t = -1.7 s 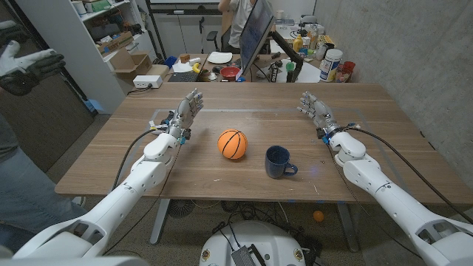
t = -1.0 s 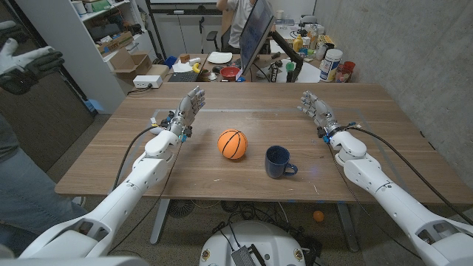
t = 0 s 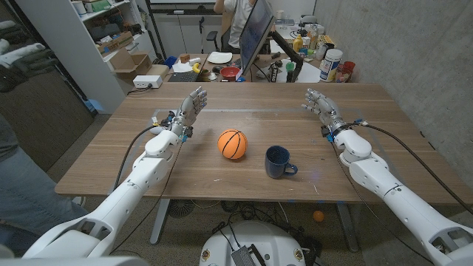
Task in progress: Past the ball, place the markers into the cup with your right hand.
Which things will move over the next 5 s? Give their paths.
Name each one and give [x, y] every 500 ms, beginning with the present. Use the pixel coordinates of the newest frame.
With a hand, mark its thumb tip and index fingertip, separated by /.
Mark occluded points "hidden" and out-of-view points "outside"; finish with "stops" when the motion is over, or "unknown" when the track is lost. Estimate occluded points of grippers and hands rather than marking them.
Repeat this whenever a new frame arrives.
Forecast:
right robot hand: [302, 106]/[307, 89] [306, 107]/[306, 92] [309, 106]/[307, 94] [305, 100]/[313, 93] [307, 103]/[316, 96] [310, 107]/[320, 99] [313, 112]/[324, 106] [317, 116]/[330, 110] [322, 119]/[338, 112] [323, 122]/[341, 113] [322, 123]/[340, 114]
gloved human hand on the right: [4, 41]/[43, 46] [7, 44]/[38, 45] [9, 47]/[34, 45] [10, 52]/[35, 50] [11, 54]/[35, 51] [16, 62]/[42, 60] [23, 69]/[50, 68] [32, 77]/[54, 73] [38, 86]/[56, 77] [43, 90]/[59, 80] [46, 91]/[61, 81]

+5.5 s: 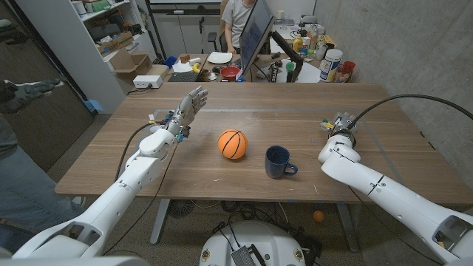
right robot hand: [321, 124]/[338, 115] [322, 127]/[338, 116] [326, 129]/[342, 119] [330, 131]/[346, 122] [332, 133]/[347, 124] [332, 135]/[345, 127] [333, 136]/[344, 129] [334, 136]/[343, 131] [335, 135]/[343, 131] [337, 135]/[342, 131] [340, 132]/[345, 128]
gloved human hand on the right: [48, 93]/[63, 83] [52, 97]/[65, 88] [54, 101]/[66, 93] [56, 105]/[67, 96] [58, 108]/[70, 99] [59, 109]/[72, 102] [60, 112]/[74, 104] [59, 112]/[73, 104] [55, 110]/[70, 101] [51, 108]/[67, 97] [50, 100]/[57, 90]

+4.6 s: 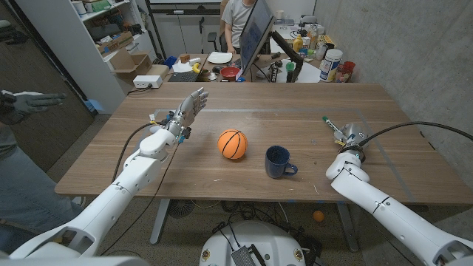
white marker with green cap: [333, 126] [339, 123] [344, 118] [343, 110] [342, 100] [340, 90] [336, 83] [332, 81] [326, 83] [323, 87] [320, 94]
right robot hand: [337, 134]/[342, 130] [341, 132]/[346, 128] [345, 126]/[350, 123] [346, 119]/[351, 114] [346, 110]/[352, 106] [346, 101]/[351, 96] [345, 94]/[349, 88] [343, 92]/[346, 85] [339, 92]/[339, 84] [337, 95]/[337, 87] [335, 100]/[335, 92]
gloved human hand on the right: [50, 106]/[65, 95] [50, 98]/[54, 88] [43, 91]/[44, 81] [32, 79]/[30, 66] [20, 67]/[16, 53] [10, 55]/[2, 44] outside outside outside outside outside

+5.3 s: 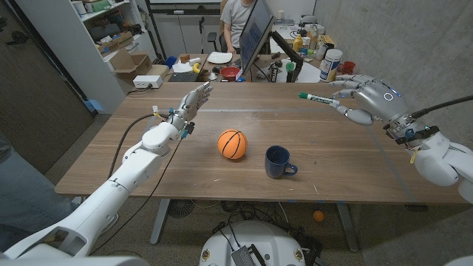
white marker with green cap: [319, 99] [316, 105] [310, 114] [303, 123] [296, 129] [291, 133] [287, 138] [285, 142] [289, 142] [296, 144] [298, 145]
left robot hand: [208, 83]/[212, 88] [207, 82]/[211, 87] [206, 83]/[209, 88] [206, 83]/[209, 87] [204, 82]/[208, 86] [200, 82]/[204, 86] [197, 82]/[202, 86] [194, 82]/[199, 85] stops
right robot hand: [334, 104]/[333, 97] [330, 109]/[330, 102] [325, 117]/[325, 110] [319, 125]/[318, 118] [312, 130]/[311, 123] [307, 134]/[305, 127] [303, 138]/[300, 132] [300, 142]/[297, 135] [302, 142]/[299, 136] [308, 144]/[306, 138] [310, 145]/[308, 139]

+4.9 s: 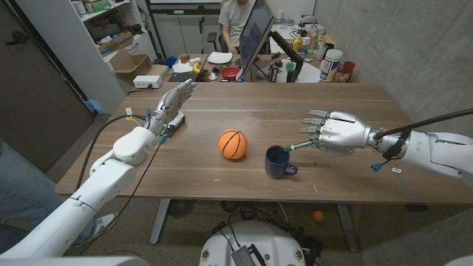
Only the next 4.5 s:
white marker with green cap: [299, 146] [291, 145] [287, 147] [290, 151] [287, 152] [286, 152] [285, 155] [283, 157] [281, 157] [279, 157]
right robot hand: [312, 145]/[310, 139] [305, 144]/[302, 137] [300, 146]/[297, 140] [302, 149]/[299, 143] [300, 149]/[296, 143] [296, 147]/[292, 141] [294, 146]/[288, 140] [293, 146]/[283, 138] [293, 145]/[281, 134] [289, 142]/[278, 131]

